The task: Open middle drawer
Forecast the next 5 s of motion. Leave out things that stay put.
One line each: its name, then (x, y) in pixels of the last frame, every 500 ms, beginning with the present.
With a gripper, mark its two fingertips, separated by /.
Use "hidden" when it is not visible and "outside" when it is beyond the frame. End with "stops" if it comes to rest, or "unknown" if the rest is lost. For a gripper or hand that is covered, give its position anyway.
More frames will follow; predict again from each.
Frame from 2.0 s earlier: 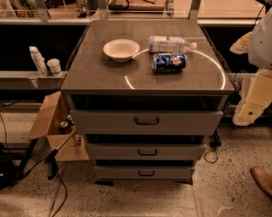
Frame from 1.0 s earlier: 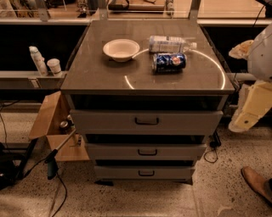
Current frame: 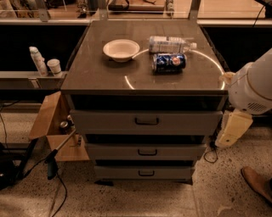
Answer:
robot gripper: (220, 78)/(217, 144) (218, 84)/(214, 147) (218, 88)/(213, 148) (222, 90)/(213, 150) (224, 95)/(212, 152) (218, 101)/(213, 156) (213, 106)/(214, 160) (212, 108)/(214, 162) (212, 113)/(215, 166) (211, 120)/(216, 172) (209, 126)/(212, 176)

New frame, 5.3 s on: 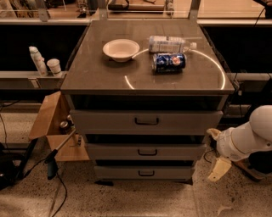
robot gripper: (207, 131)/(210, 179) (202, 134)/(204, 181) (201, 136)/(204, 181) (196, 141)/(197, 184) (186, 147)/(185, 188) (177, 148)/(176, 192) (173, 148)/(171, 193) (170, 146)/(168, 190) (168, 142)/(166, 184) (168, 140)/(166, 181) (168, 139)/(165, 179)

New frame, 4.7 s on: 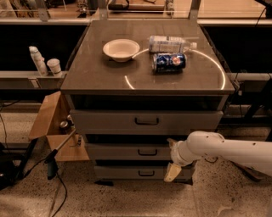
gray drawer with black handle: (146, 149) (146, 149) (146, 149) (146, 149) (146, 149) (146, 150) (146, 153) (146, 154) (146, 156) stops
robot gripper: (167, 139)/(166, 181) (168, 139)/(165, 179) (169, 140)/(166, 178) (170, 141)/(166, 178) (171, 141)/(167, 179) (172, 143)/(168, 182) (175, 147)/(171, 187) (177, 151)/(173, 191) (178, 154)/(174, 194) (179, 156)/(175, 196) (180, 158)/(175, 199)

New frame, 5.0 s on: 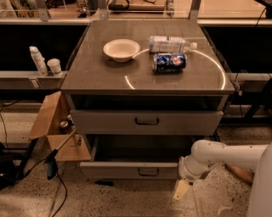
gray drawer with black handle: (146, 158) (146, 159) (146, 160) (146, 160) (145, 162) (146, 163) (146, 164) (146, 167) (146, 169) stops
robot gripper: (180, 158)/(175, 199) (181, 159)/(176, 200) (181, 161)/(176, 202) (181, 162)/(177, 204) (181, 165)/(178, 208) (183, 167)/(179, 209) (183, 170)/(180, 212) (183, 175)/(182, 215) (184, 179)/(184, 215) stops

